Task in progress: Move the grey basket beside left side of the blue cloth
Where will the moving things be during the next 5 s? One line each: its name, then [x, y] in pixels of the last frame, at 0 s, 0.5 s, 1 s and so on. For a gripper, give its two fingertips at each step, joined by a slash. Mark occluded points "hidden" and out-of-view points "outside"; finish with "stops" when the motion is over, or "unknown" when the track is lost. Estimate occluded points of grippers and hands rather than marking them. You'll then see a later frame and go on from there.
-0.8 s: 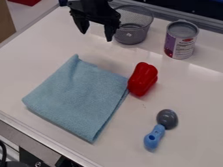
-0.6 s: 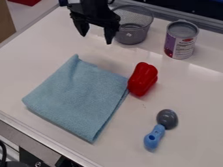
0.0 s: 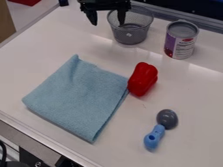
grey mesh basket: [130, 24] [130, 24] [129, 26] [130, 26] [113, 25] [93, 23] [73, 24] [51, 28] [42, 38] [41, 45] [43, 46]
black robot gripper: [95, 25]/[121, 25] [98, 27]/[122, 22] [104, 33]/[117, 27] [108, 33]/[114, 29] [91, 28]/[96, 25] [70, 29]/[76, 26] [47, 31]/[54, 29] [24, 36]/[30, 35] [16, 45]/[22, 43] [15, 52]/[21, 51] [15, 52]/[27, 50]

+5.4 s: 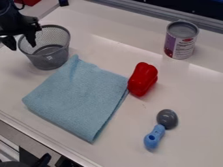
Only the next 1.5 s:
black robot gripper: [15, 50]/[34, 47] [3, 33]/[31, 27] [20, 31]/[48, 29] [39, 35]/[67, 37]

